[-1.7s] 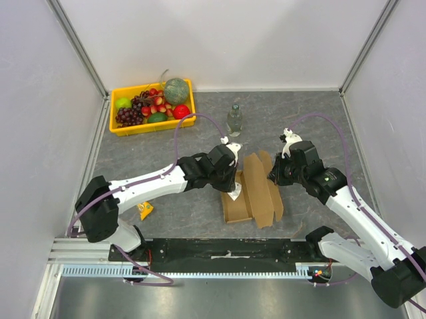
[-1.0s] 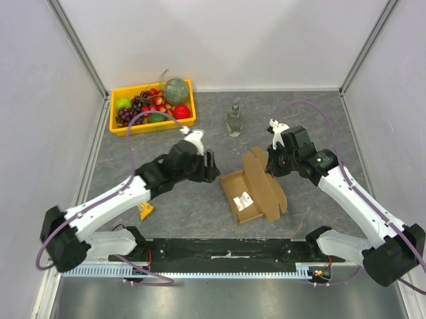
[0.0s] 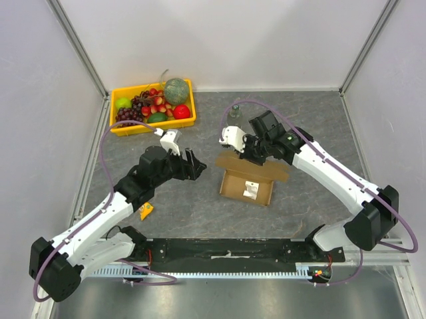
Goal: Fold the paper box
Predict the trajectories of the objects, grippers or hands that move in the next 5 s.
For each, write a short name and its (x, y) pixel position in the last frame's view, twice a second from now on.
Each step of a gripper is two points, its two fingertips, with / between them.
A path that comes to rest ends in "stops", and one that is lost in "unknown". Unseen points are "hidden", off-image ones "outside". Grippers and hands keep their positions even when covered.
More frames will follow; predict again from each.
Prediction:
brown cardboard box: (251, 179) (248, 180) (245, 182) (244, 182) (243, 181) (242, 181) (242, 180) (239, 177) stops
small white packet: (251, 190) (249, 191) (247, 191) (246, 191) (244, 189) (244, 189) (244, 189) (241, 187) (243, 187) stops
robot's left gripper: (190, 163)/(205, 165) (198, 161)/(212, 168) (205, 166)/(216, 173) (210, 165)/(218, 171) (206, 165)/(215, 171) (207, 166)/(215, 172) (208, 169)/(213, 172) (211, 170)/(211, 170) stops
robot's right gripper: (246, 158)/(246, 158) (235, 163)/(235, 163) (235, 165)/(235, 165) (234, 166)/(234, 166) (234, 166)/(234, 166) (234, 163)/(234, 163) (234, 163)/(234, 163) (233, 160)/(233, 158) (251, 146)/(265, 129) (265, 151)/(285, 145) (276, 154)/(295, 151)

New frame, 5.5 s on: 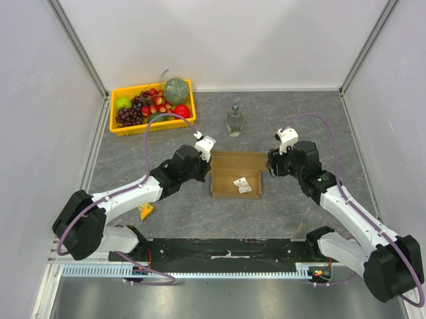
small white packet: (242, 185) (243, 185) (244, 186) (245, 188) (243, 186) (242, 186) (241, 184) (242, 181) (244, 177) (247, 178) (246, 182)
robot's right gripper: (266, 164)/(278, 158) (263, 164)/(270, 161) (263, 161)/(265, 160) (263, 166)/(266, 164) (265, 169)/(267, 169) (262, 167)/(265, 166) (261, 165)/(261, 165) (259, 164)/(259, 164) (259, 159)/(259, 159) (260, 157)/(260, 157) (262, 165)/(262, 165)

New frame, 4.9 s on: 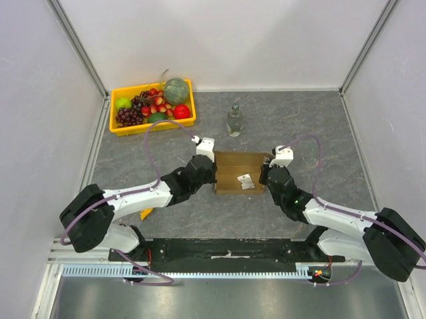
brown cardboard box: (240, 173) (240, 175) (240, 181) (238, 183) (236, 185) (236, 186) (236, 186) (235, 187) (233, 188) (235, 194) (237, 200)
robot's left gripper: (216, 168)/(216, 168) (217, 172)/(217, 172) (217, 178)/(217, 178) (214, 183)/(214, 183) (214, 184)/(214, 184) (213, 184)/(213, 184) (213, 185)/(213, 185) (211, 191)/(217, 193) (221, 211)/(224, 212) (225, 198)/(225, 198) (220, 199)/(220, 199)
robot's right gripper: (261, 164)/(261, 164) (261, 168)/(261, 168) (261, 173)/(261, 173) (259, 183)/(262, 182) (257, 192)/(268, 189) (243, 180)/(249, 177) (231, 171)/(232, 171) (230, 174)/(230, 174) (231, 179)/(231, 178) (235, 185)/(236, 185) (235, 185)/(236, 185)

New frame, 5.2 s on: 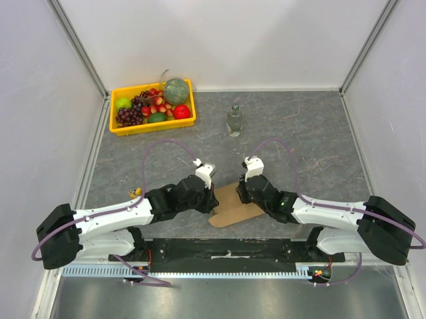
brown cardboard box: (238, 203) (238, 202) (238, 201) (237, 202) (234, 199) (230, 187) stops
robot's left gripper: (218, 203)/(218, 203) (213, 204)/(213, 204) (201, 200)/(201, 200) (205, 203)/(205, 203) (206, 198)/(206, 198) (206, 178)/(206, 178) (191, 178)/(191, 178) (190, 174)/(194, 174) (199, 175)/(199, 175) (195, 181)/(195, 181) (195, 184)/(195, 184)
robot's right gripper: (237, 188)/(238, 188) (243, 188)/(246, 187) (273, 176)/(273, 176) (260, 187)/(260, 187) (254, 188)/(254, 188) (254, 181)/(254, 181) (264, 166)/(268, 165) (270, 168)/(282, 167) (261, 166)/(261, 166) (229, 177)/(229, 177) (229, 179)/(229, 179)

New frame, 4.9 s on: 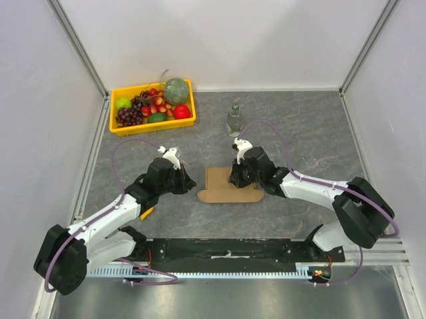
robot's left gripper: (195, 184)/(195, 184) (195, 184)/(195, 184) (195, 187)/(199, 187) (199, 193)/(207, 194) (199, 195)/(208, 195) (198, 193)/(207, 193) (199, 195)/(208, 196) (200, 195)/(209, 195) (197, 190)/(209, 190) (197, 190)/(210, 191) (202, 191)/(214, 192)
robot's right gripper: (229, 180)/(229, 180) (229, 179)/(229, 179) (237, 172)/(246, 169) (249, 189)/(265, 184) (248, 193)/(264, 189) (247, 194)/(263, 190) (245, 196)/(262, 192) (244, 197)/(260, 194) (246, 195)/(264, 191) (245, 196)/(264, 192) (243, 197)/(261, 192)

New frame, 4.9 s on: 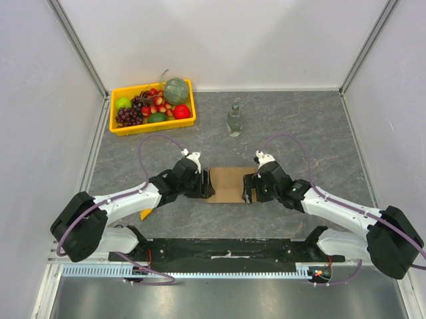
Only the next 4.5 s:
robot's left gripper: (201, 191)/(214, 192) (204, 191)/(216, 193) (206, 192)/(218, 193) (206, 192)/(218, 193) (206, 192)/(218, 193) (207, 191)/(218, 193) (196, 186)/(209, 187) (204, 193)/(216, 195) (206, 194)/(218, 196) (210, 193)/(222, 195)

